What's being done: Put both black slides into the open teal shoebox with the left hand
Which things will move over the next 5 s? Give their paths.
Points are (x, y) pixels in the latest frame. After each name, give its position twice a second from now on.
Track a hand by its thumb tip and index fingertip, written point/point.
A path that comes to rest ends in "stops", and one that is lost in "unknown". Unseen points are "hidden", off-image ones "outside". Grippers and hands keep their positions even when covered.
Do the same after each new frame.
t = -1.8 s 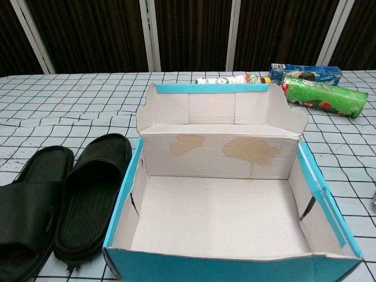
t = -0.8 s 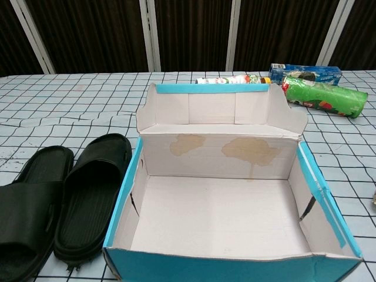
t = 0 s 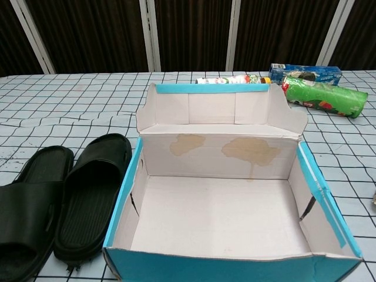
black slide sandal: (28, 216) (28, 216) (19, 205) (9, 180) (9, 78) (92, 15) (213, 62) (212, 121) (211, 142) (204, 154) (198, 166)
open teal shoebox: (226, 191) (226, 191) (226, 191) (226, 191) (226, 191) (226, 191) (226, 191) (225, 190) (218, 191) (211, 191) (206, 190)
silver five-fingered robot hand with orange thumb: outside (0, 238)/(31, 170) (0, 230)/(21, 169) (0, 223)/(13, 167) outside outside (158, 87)/(228, 69) (162, 142)/(226, 144) (163, 161)/(225, 172) (158, 173)/(218, 186) (154, 184)/(212, 198)

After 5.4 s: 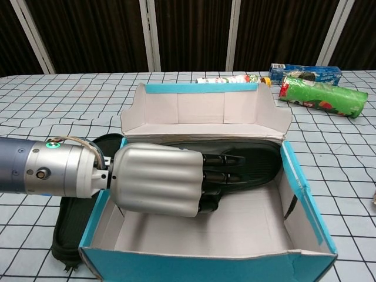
black slide sandal with frayed heel: (91, 197) (91, 197) (91, 197) (91, 197) (91, 197) (91, 197) (91, 197) (91, 197) (89, 197) (75, 190) (57, 127)
silver five-fingered robot hand with orange thumb: (157, 191)/(216, 205) (150, 179)/(221, 190) (138, 167)/(225, 169) (120, 164)/(209, 167) (91, 146)/(168, 118) (49, 140)/(88, 69) (56, 164)/(91, 113) (81, 164)/(110, 122) (86, 177)/(114, 135) (81, 165)/(103, 130) (62, 107)/(96, 69)

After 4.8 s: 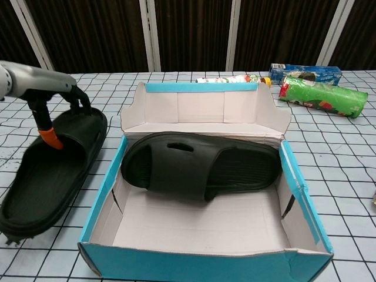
black slide sandal: (200, 166) (200, 166) (200, 166) (200, 166) hidden (200, 166) (200, 167) (199, 169) (197, 172) (194, 171) (193, 169)
black slide sandal with frayed heel: (55, 172) (91, 76) (250, 44) (274, 126) (255, 170) (239, 199) (225, 214) (210, 222) (200, 226) (193, 221) (193, 220)
open teal shoebox: (206, 189) (206, 189) (206, 189) (206, 189) (206, 189) (206, 190) (206, 192) (204, 194) (201, 196) (196, 194) (195, 192)
silver five-fingered robot hand with orange thumb: (62, 147)/(89, 113) (91, 62)/(138, 21) (235, 36)/(317, 0) (269, 121)/(365, 93) (265, 162)/(346, 135) (250, 201)/(325, 180) (233, 220)/(308, 206) (217, 231)/(291, 219) (206, 239)/(281, 223) (193, 241)/(291, 206) (179, 231)/(282, 198)

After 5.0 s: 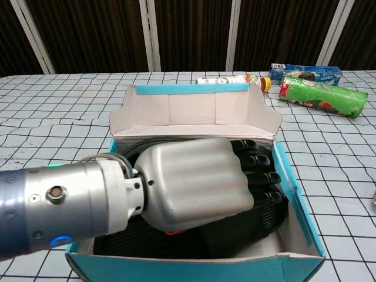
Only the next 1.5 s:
silver five-fingered robot hand with orange thumb: (179, 231)/(282, 198) (113, 190)/(227, 145) (0, 70)/(28, 19) outside

